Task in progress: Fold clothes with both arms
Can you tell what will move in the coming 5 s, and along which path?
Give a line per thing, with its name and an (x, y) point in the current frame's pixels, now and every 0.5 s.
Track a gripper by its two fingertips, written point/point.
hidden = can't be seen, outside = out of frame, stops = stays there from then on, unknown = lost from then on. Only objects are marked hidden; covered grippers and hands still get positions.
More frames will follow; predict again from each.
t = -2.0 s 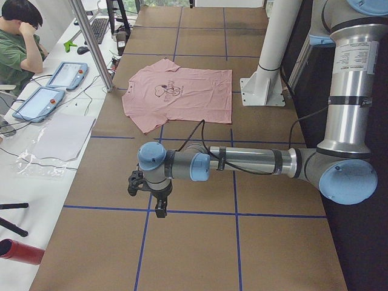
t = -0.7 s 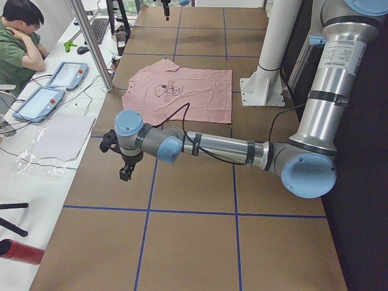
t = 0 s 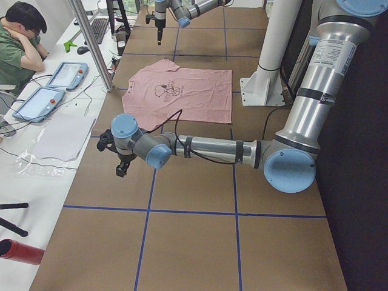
robot's left gripper: (124, 173)/(134, 156) (123, 172)/(132, 155) (123, 172)/(132, 155) (123, 172)/(132, 155) (123, 172)/(132, 155) (123, 171)/(132, 154) (123, 172)/(132, 155) (123, 172)/(132, 155) (123, 171)/(131, 154) (127, 153)/(132, 137) (144, 135)/(145, 122)
robot's right gripper: (160, 49)/(161, 43) (163, 60)/(164, 54) (164, 61)/(165, 55) (164, 62)/(165, 56) (165, 62)/(165, 59) (162, 61)/(162, 61) (160, 65)/(160, 65) (154, 73)/(154, 73) (153, 78)/(153, 76) (156, 73)/(158, 67) (165, 53)/(168, 47)

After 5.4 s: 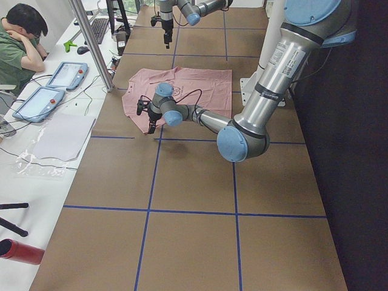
robot's left gripper: (150, 133)/(151, 122) (150, 135)/(151, 124) (145, 138)/(147, 127) (143, 138)/(144, 127) (143, 137)/(144, 127) (143, 136)/(144, 128) (144, 131)/(144, 131) (147, 115)/(147, 115) (148, 96)/(148, 96) (153, 95)/(153, 93) (157, 94)/(156, 85)

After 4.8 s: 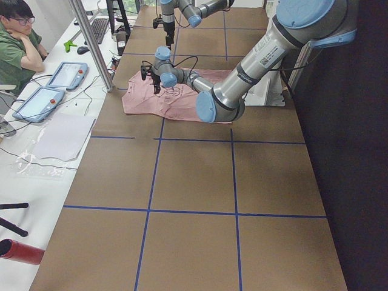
robot's left gripper: (155, 94)/(154, 87) (165, 98)/(164, 87) (175, 104)/(177, 92) (177, 105)/(179, 92) (178, 103)/(179, 91) (178, 103)/(180, 91) (178, 103)/(180, 90) (178, 102)/(180, 90) (181, 105)/(182, 93) (210, 114)/(206, 102) (226, 120)/(220, 109)
robot's right gripper: (169, 51)/(172, 45) (182, 56)/(184, 50) (204, 64)/(208, 58) (223, 70)/(225, 64) (228, 72)/(230, 66) (229, 73)/(231, 67) (230, 74)/(232, 69) (231, 71)/(231, 71) (231, 70)/(231, 70) stops

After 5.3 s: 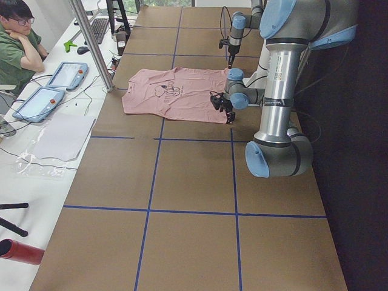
pink T-shirt: (179, 94) (179, 94) (179, 94) (179, 94) (185, 93) (192, 93) (198, 92) (191, 94) (185, 95) (181, 96) (178, 96)
robot's left gripper: (227, 124)/(221, 113) (230, 126)/(224, 116) (229, 124)/(225, 118) (227, 119)/(227, 119) (230, 110)/(230, 110) (246, 96)/(246, 96) (254, 92)/(254, 91) (235, 92)/(235, 92) (207, 94)/(207, 94) (178, 102)/(178, 102) (160, 115)/(160, 115)
robot's right gripper: (229, 69)/(229, 69) (229, 69)/(229, 69) (229, 69)/(229, 69) (229, 69)/(229, 69) (229, 63)/(229, 63) (238, 57)/(238, 57) (241, 52)/(241, 52) (218, 54)/(218, 54) (191, 54)/(191, 54) (170, 57)/(170, 57) (159, 63)/(159, 62)

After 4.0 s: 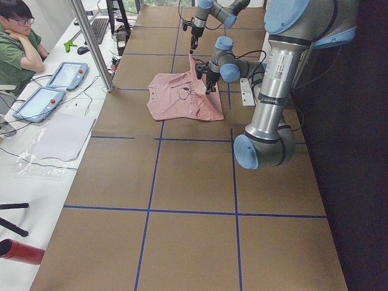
pink T-shirt: (185, 95) (182, 95) (178, 96) (177, 96) (175, 97) stops
robot's left gripper: (207, 94)/(207, 94) (179, 101)/(179, 101) (160, 115)/(160, 115) (155, 121)/(154, 121) (152, 120)/(152, 120) (152, 118)/(152, 118) (152, 121)/(152, 114) (153, 117)/(152, 105) (155, 115)/(154, 103) (157, 111)/(156, 99) (158, 111)/(156, 99)
robot's right gripper: (191, 54)/(191, 54) (170, 57)/(170, 57) (159, 62)/(159, 62) (158, 64)/(158, 64) (156, 66)/(156, 66) (155, 66)/(155, 66) (157, 69)/(156, 64) (174, 67)/(175, 61) (191, 71)/(192, 65) (194, 74)/(195, 68) (195, 74)/(195, 72)

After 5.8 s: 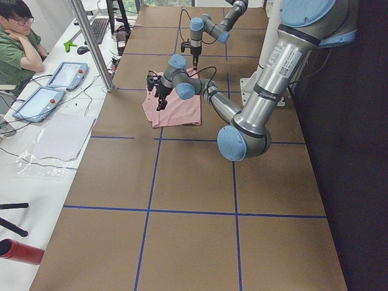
pink T-shirt: (174, 99) (193, 87) (206, 79) (207, 79) (207, 79) (207, 79) (207, 78) (206, 80) (202, 84) (193, 89) (184, 95)
robot's left gripper: (158, 109)/(156, 97) (160, 107)/(158, 94) (169, 103)/(168, 91) (201, 101)/(196, 91) (213, 108)/(206, 99) (214, 109)/(208, 100) (212, 107)/(210, 104) (209, 104)/(209, 104) (189, 108)/(189, 108) (162, 109)/(162, 109) (145, 105)/(145, 105)
robot's right gripper: (204, 64)/(204, 64) (231, 59)/(231, 59) (242, 60)/(242, 58) (222, 55)/(223, 51) (213, 51)/(214, 47) (212, 51)/(213, 47) stops

